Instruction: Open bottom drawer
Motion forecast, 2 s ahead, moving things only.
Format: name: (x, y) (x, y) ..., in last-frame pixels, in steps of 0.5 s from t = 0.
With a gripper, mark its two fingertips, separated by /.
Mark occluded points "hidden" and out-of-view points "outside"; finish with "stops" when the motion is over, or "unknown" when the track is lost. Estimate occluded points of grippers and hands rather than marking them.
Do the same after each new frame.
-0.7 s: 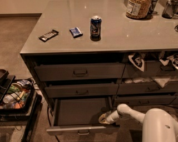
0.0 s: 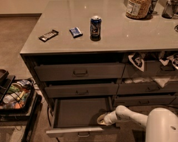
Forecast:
robot gripper: (98, 121)/(99, 123) (98, 121)/(99, 123) (100, 120)/(101, 123) (104, 120)/(104, 123) (108, 120)/(107, 123)

